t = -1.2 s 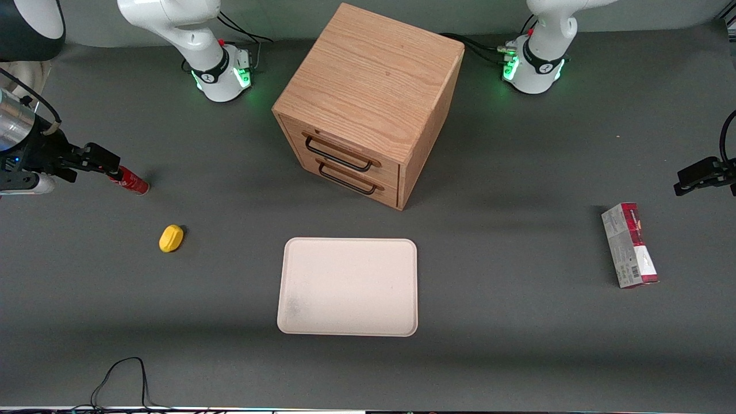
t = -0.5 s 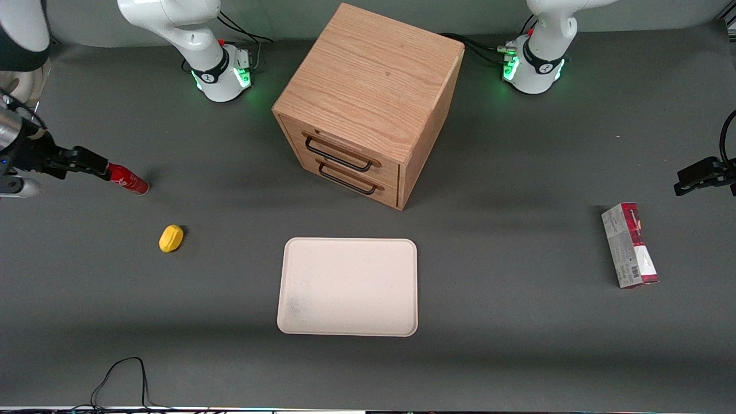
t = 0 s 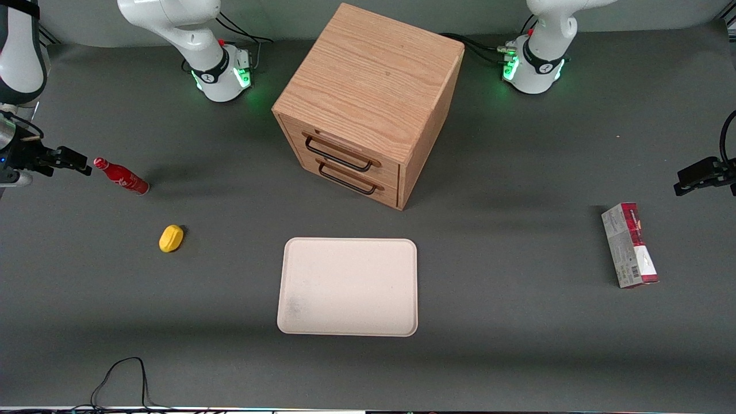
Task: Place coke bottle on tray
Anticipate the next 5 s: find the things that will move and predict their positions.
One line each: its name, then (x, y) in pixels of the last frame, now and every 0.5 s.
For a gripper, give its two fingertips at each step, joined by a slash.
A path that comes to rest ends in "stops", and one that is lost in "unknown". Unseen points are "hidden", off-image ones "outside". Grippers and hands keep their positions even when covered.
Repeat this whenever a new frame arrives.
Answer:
red coke bottle: (124, 177) (124, 177) (124, 177) (124, 177) (124, 177) (109, 177) (100, 192) (94, 208) (171, 246) (253, 300) (284, 306)
gripper: (54, 174)/(89, 173) (80, 172)/(110, 170) (92, 172)/(121, 170) (93, 170)/(120, 168) (104, 171)/(114, 169) (89, 170)/(99, 169) (53, 181)/(67, 181) (58, 201)/(74, 200) (149, 238)/(165, 237) (230, 293)/(244, 292) (268, 302)/(280, 301)

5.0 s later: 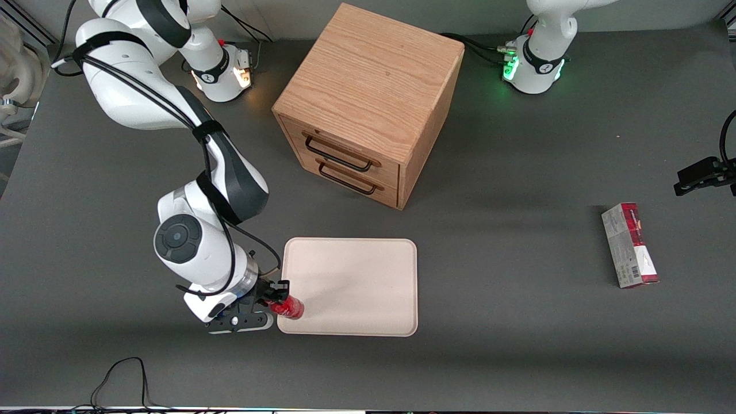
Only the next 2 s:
gripper: (268, 302)/(280, 301) (275, 303)/(287, 302) (262, 306)/(297, 303) (203, 287)/(244, 286) (97, 225)/(141, 224)

